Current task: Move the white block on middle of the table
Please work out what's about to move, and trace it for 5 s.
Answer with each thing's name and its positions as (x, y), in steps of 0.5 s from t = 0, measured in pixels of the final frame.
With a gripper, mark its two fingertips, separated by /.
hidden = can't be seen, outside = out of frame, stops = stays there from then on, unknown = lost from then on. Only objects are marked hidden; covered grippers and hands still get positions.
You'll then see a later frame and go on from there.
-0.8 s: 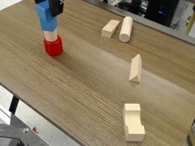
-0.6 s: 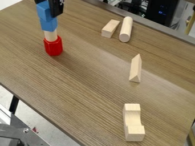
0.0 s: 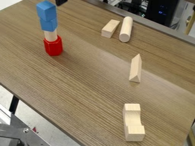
black robot gripper: outside outside outside (79, 5)/(102, 12) (86, 24)/(107, 34) (95, 47)/(114, 61) (105, 71)/(121, 89) (109, 77)/(124, 96) (114, 84)/(127, 104) (119, 90)/(130, 111) (122, 97)/(131, 113)

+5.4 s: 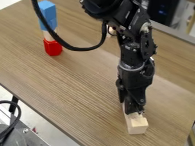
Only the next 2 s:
white wooden arch block: (134, 116) (139, 95) (127, 73) (115, 52) (108, 39)
black robot gripper: (124, 102)/(132, 113) (126, 81)/(134, 89) (114, 64)/(122, 69) (101, 46)/(110, 50) (93, 35)/(103, 38)

